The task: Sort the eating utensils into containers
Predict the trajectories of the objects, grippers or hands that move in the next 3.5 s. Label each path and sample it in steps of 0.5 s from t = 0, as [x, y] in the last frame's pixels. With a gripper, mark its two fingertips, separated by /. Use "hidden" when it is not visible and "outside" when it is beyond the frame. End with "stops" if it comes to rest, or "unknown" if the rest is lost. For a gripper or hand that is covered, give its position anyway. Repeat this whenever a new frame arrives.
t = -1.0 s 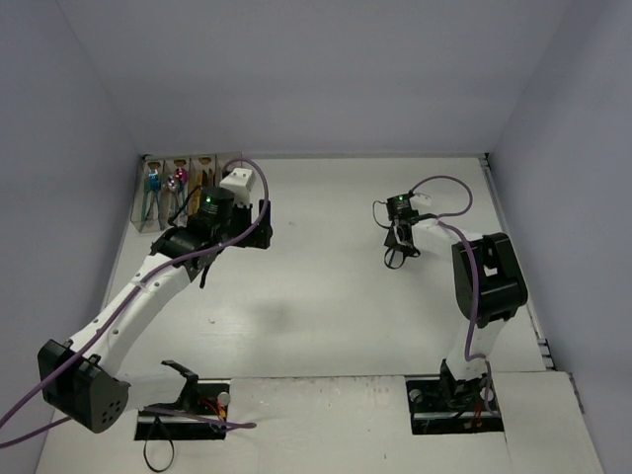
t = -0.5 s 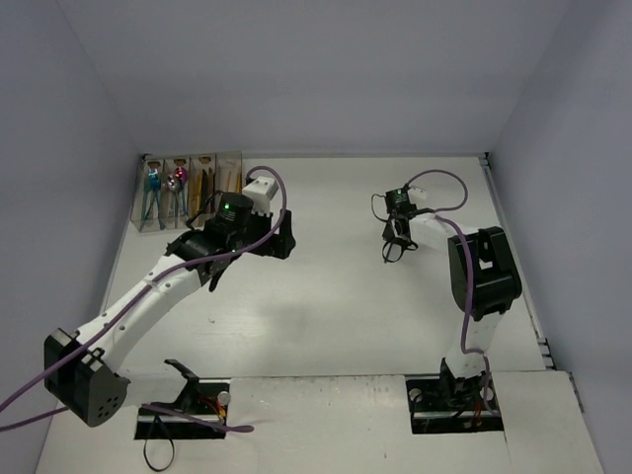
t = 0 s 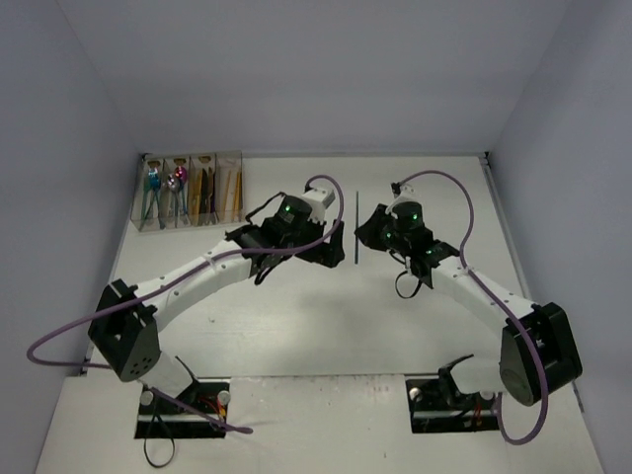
blue chopstick: [357, 227] [341, 225] [325, 222] [284, 207] [237, 188] [235, 197] stops
robot's left gripper: [316, 246]/[341, 255] [332, 247]/[354, 254] [342, 251]/[342, 251] [292, 234]/[292, 234] [233, 192]/[233, 192] [226, 200]/[237, 200] [168, 168]/[204, 165] [104, 244]/[150, 233]
robot's right gripper: [358, 234]/[358, 234] [348, 236]/[348, 236] [345, 235]/[345, 235] [358, 231]/[372, 235] [375, 241]/[392, 245] [377, 248]/[396, 251] [403, 215]/[439, 219] [455, 217]/[499, 225]

